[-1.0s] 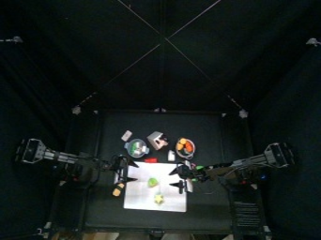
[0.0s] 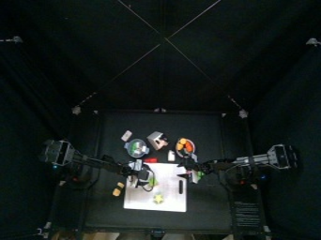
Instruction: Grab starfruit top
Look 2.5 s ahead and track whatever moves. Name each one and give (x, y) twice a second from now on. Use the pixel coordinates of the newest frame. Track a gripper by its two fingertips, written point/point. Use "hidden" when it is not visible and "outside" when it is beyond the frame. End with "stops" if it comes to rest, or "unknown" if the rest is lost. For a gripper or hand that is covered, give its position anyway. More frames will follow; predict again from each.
robot's left gripper: (152, 173)/(149, 185) (154, 176)/(148, 186) (157, 181)/(151, 190) (159, 182)/(152, 191) stops

